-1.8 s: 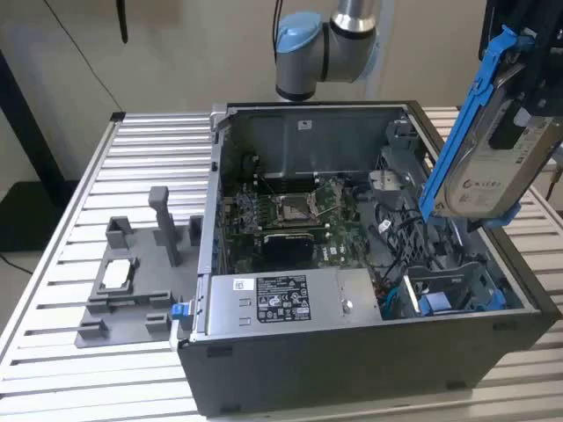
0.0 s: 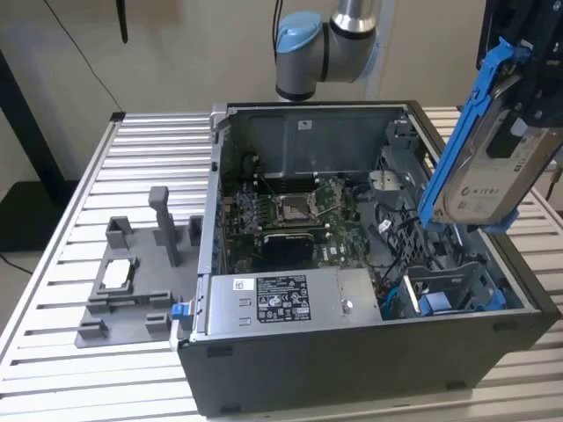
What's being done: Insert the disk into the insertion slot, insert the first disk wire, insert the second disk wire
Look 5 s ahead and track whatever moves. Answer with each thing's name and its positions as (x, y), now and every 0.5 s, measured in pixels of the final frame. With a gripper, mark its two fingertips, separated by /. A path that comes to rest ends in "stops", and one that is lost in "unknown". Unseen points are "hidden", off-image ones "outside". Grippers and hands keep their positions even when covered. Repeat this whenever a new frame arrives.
hard disk in blue caddy: (501, 145) (502, 157) (502, 165) (502, 170) (502, 174) (502, 174) (502, 175) (502, 176) stops
black two-finger gripper: (499, 155)/(493, 142) (499, 166)/(493, 153) (500, 174)/(494, 161) (500, 178)/(494, 165) (501, 183)/(494, 170) (501, 184)/(494, 171) (501, 185)/(494, 172) (501, 186)/(494, 173) stops

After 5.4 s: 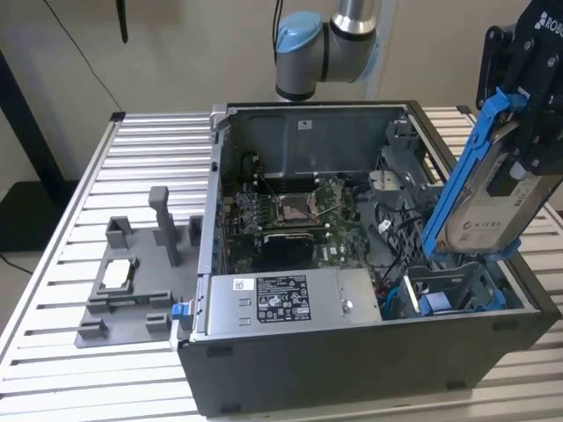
hard disk in blue caddy: (501, 184) (497, 190) (494, 196) (492, 202) (489, 208) (485, 214) (482, 220) (479, 226) (477, 229) (475, 234) (473, 240)
black two-finger gripper: (498, 193)/(492, 180) (495, 201)/(488, 187) (492, 207)/(485, 193) (489, 211)/(483, 198) (486, 218)/(480, 204) (484, 224)/(478, 211) (482, 230)/(475, 217) (479, 236)/(473, 223) (477, 240)/(471, 227) (474, 244)/(468, 231) (471, 250)/(464, 237)

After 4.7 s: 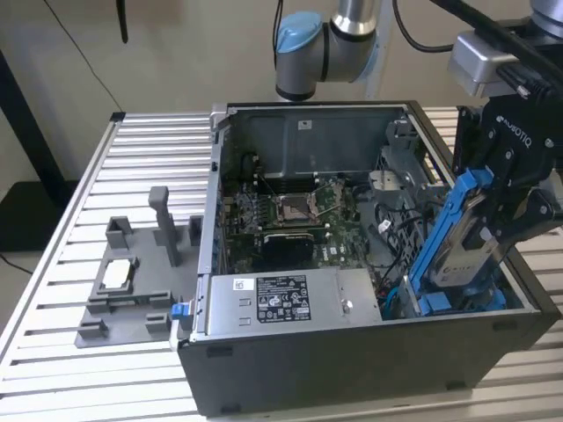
hard disk in blue caddy: (474, 236) (472, 242) (469, 247) (466, 253) (465, 258) (464, 259) (464, 259) (451, 283) (440, 304) (437, 312) (436, 313)
black two-finger gripper: (472, 247)/(466, 234) (469, 253)/(463, 240) (466, 259)/(460, 246) (463, 266)/(457, 252) (465, 270)/(453, 246) (466, 273)/(451, 242) (468, 275)/(450, 239) (461, 267)/(445, 234) (456, 257)/(442, 229) (455, 247)/(442, 225) (458, 242)/(447, 221)

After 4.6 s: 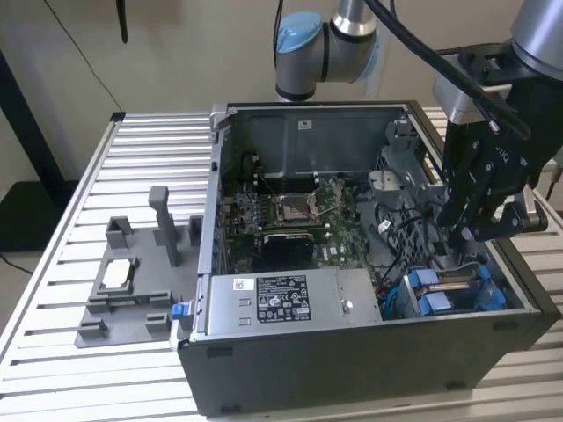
black two-finger gripper: (455, 245)/(442, 224) (459, 241)/(448, 220) (464, 237)/(453, 216) (469, 233)/(458, 212) (473, 229)/(463, 208) (473, 229)/(463, 209) (472, 229)/(464, 209) (472, 228)/(465, 210) (472, 228)/(465, 210) (470, 229)/(465, 212) (468, 230)/(463, 216)

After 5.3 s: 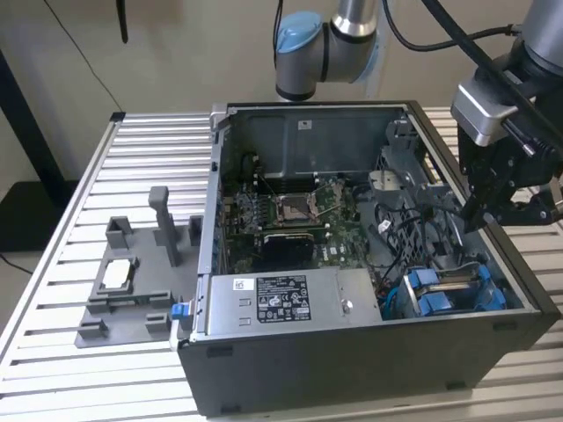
black two-finger gripper: (467, 231)/(463, 218) (467, 236)/(464, 222) (468, 238)/(464, 225) (468, 240)/(464, 227) (468, 243)/(464, 229) (467, 246)/(463, 233) (464, 251)/(461, 238) (462, 254)/(458, 242) (460, 257)/(457, 245) (460, 261)/(457, 249) (461, 264)/(457, 251)

